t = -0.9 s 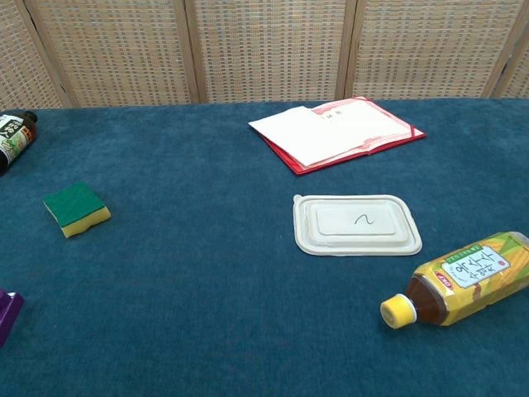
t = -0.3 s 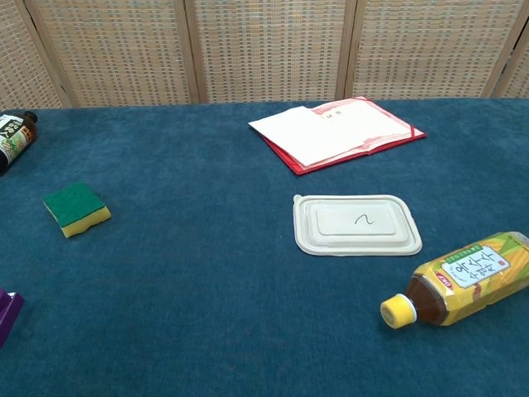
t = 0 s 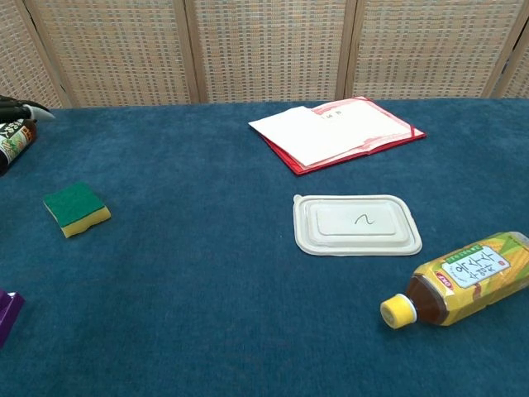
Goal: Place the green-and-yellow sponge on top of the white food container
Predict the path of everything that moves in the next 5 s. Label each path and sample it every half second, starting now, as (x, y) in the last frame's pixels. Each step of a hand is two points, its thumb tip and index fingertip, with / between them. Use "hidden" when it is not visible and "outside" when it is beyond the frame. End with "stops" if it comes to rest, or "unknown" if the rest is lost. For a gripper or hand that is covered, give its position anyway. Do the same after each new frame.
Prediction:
green-and-yellow sponge: (77, 209) (77, 209) (71, 213) (96, 191) (144, 172) (190, 189) (202, 204) stops
left robot hand: (0, 170)/(55, 117) (35, 222)/(107, 166) (50, 229)/(92, 199) (79, 209)/(113, 174) (137, 189)/(159, 153) (186, 206)/(204, 171) (195, 211)/(230, 149) (126, 139)/(152, 55) outside outside outside
right robot hand: outside outside outside outside outside outside outside outside outside (400, 193)/(358, 111) (307, 209)/(277, 135)

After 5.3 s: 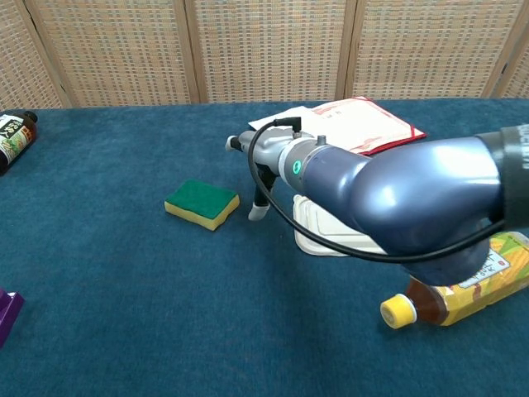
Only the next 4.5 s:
green-and-yellow sponge: (202, 204) (202, 204) (201, 205) (203, 201) (238, 179) (344, 183) (360, 203) (358, 210) (358, 217) (358, 217)
right robot hand: (251, 218)/(228, 149) (211, 226)/(198, 159) (196, 229)/(187, 163) (197, 221)/(188, 160) (236, 200)/(210, 129) (350, 206)/(296, 141) (370, 226)/(308, 165) (371, 229)/(310, 177) (386, 204)/(325, 145) (442, 125)/(378, 34)

